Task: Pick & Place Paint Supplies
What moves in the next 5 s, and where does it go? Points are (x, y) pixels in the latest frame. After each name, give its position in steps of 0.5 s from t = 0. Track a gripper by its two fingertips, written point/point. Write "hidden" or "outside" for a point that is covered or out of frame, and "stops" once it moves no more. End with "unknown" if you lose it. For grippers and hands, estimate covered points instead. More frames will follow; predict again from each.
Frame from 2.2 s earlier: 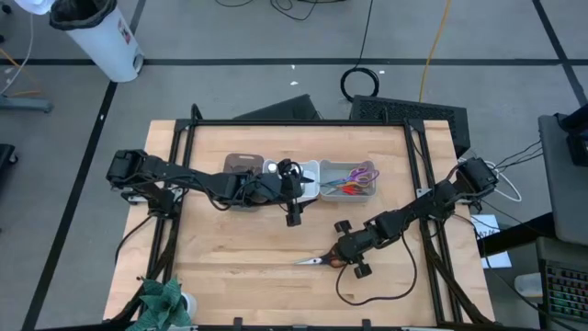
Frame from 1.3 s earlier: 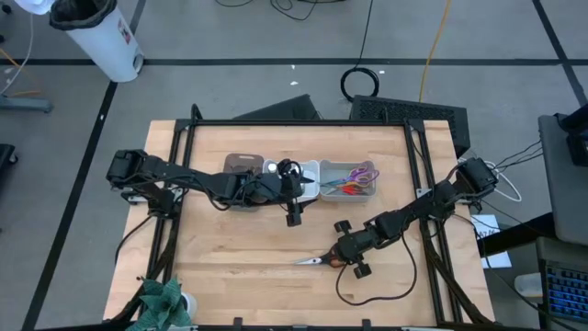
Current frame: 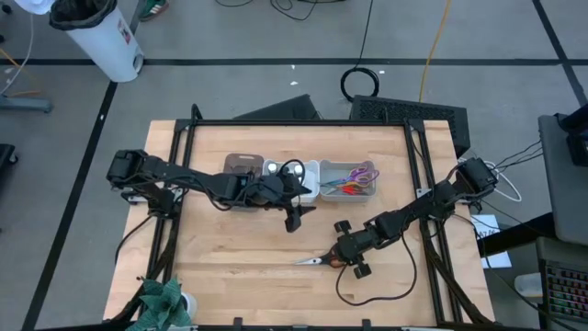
red-handled scissors: (346, 188) (346, 188) (346, 188) hidden hidden hidden hidden hidden hidden (334, 200) (334, 224)
robot's left gripper: (312, 191)/(316, 207) (310, 208)/(312, 224) (302, 228)/(302, 245) (300, 232)/(300, 249) (300, 232)/(300, 248) (300, 230)/(300, 247) (300, 230)/(300, 247) (300, 230)/(300, 247) (300, 230)/(300, 247) (303, 218)/(306, 234) (315, 213)/(316, 232)
robot's right gripper: (339, 257)/(337, 250) (340, 260)/(336, 249) (339, 264)/(334, 253) (330, 215)/(331, 203) (326, 190)/(329, 181) (326, 188)/(328, 180) (327, 183)/(328, 182) (326, 176)/(326, 175) (333, 164)/(333, 164) (326, 196)/(326, 196) (329, 219)/(329, 219)

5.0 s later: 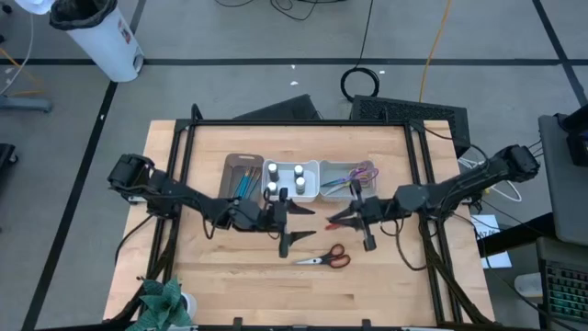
red-handled scissors: (334, 224) (331, 228) (331, 227) (328, 225) (326, 223) (323, 209) (323, 197) (325, 191) (326, 193) (329, 194) (333, 190)
robot's left gripper: (315, 213)/(316, 232) (318, 213)/(319, 233) (319, 204)/(321, 223) (319, 209)/(320, 222) (318, 216)/(318, 217) (303, 208)/(303, 208) (293, 194)/(293, 194) (292, 189)/(292, 189) (292, 191)/(292, 191) (294, 191)/(294, 191) (298, 196)/(298, 196)
robot's right gripper: (329, 219)/(329, 219) (323, 224)/(323, 224) (322, 224)/(322, 224) (318, 219)/(318, 219) (318, 218)/(318, 218) (329, 222)/(328, 210) (331, 212)/(331, 195) (334, 204)/(334, 187) (333, 197)/(333, 191) (338, 197)/(338, 196) (352, 187)/(352, 185)

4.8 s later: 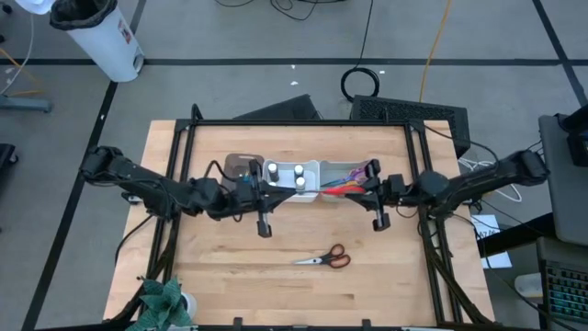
red-handled scissors: (334, 191) (332, 188) (336, 172) (348, 157) (355, 167) (352, 176) (349, 185) (349, 189) stops
robot's left gripper: (297, 194)/(297, 194) (297, 199)/(297, 199) (292, 184)/(295, 191) (284, 177)/(291, 189) (283, 177)/(290, 190) (284, 178)/(290, 190) (284, 178)/(290, 191) (284, 178)/(290, 191) (284, 179)/(290, 191) (285, 184)/(291, 196) (285, 186)/(291, 198)
robot's right gripper: (346, 190)/(346, 189) (354, 186)/(354, 184) (348, 174)/(348, 172) (363, 150)/(364, 149) (368, 171)/(368, 171) (360, 177)/(361, 177) (359, 178)/(361, 176) (350, 175)/(355, 168) (345, 226)/(340, 215) (337, 264)/(334, 252) (337, 261)/(334, 251)

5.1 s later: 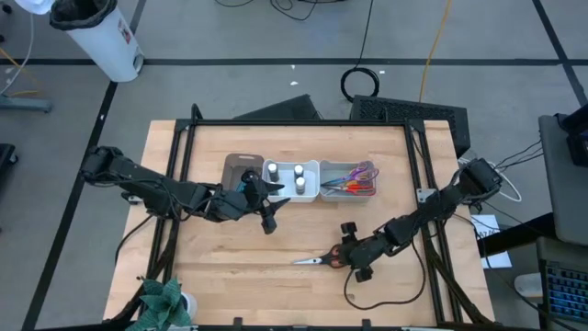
black and red scissors: (328, 259) (327, 259) (330, 245) (344, 195) (349, 204) (359, 231) (370, 258) (361, 249) (340, 216) (332, 190) (345, 174)
robot's right gripper: (338, 262)/(335, 253) (338, 258)/(337, 252) (336, 253)/(335, 249) (350, 199)/(351, 195) (352, 207)/(351, 203) (418, 272)/(413, 269) (397, 283)/(392, 280) (353, 251)/(350, 247) (334, 211)/(334, 207) (334, 206)/(334, 202) (346, 182)/(349, 179)

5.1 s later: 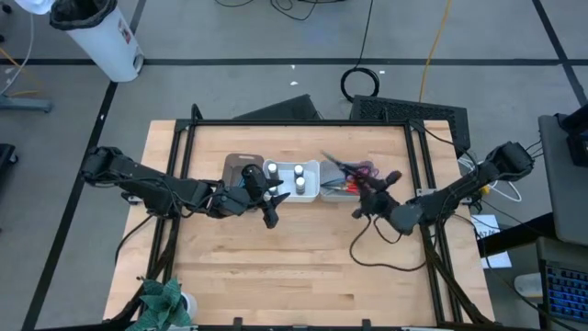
black and red scissors: (347, 171) (352, 172) (356, 173) (360, 174) (357, 177) (354, 180) stops
robot's left gripper: (284, 181)/(290, 193) (284, 181)/(290, 193) (284, 181)/(290, 192) (284, 178)/(290, 189) (288, 181)/(294, 192) (289, 182)/(295, 194) (255, 182)/(260, 195) (230, 197)/(232, 210) (228, 202)/(226, 216) (223, 201)/(221, 215) (224, 202)/(221, 215)
robot's right gripper: (353, 177)/(356, 174) (363, 159)/(365, 157) (334, 177)/(334, 173) (380, 172)/(380, 168) (377, 177)/(376, 173) (360, 183)/(358, 171) (366, 175)/(367, 160) (383, 176)/(385, 162) (374, 184)/(376, 171) (369, 187)/(371, 174) (367, 188)/(369, 175)

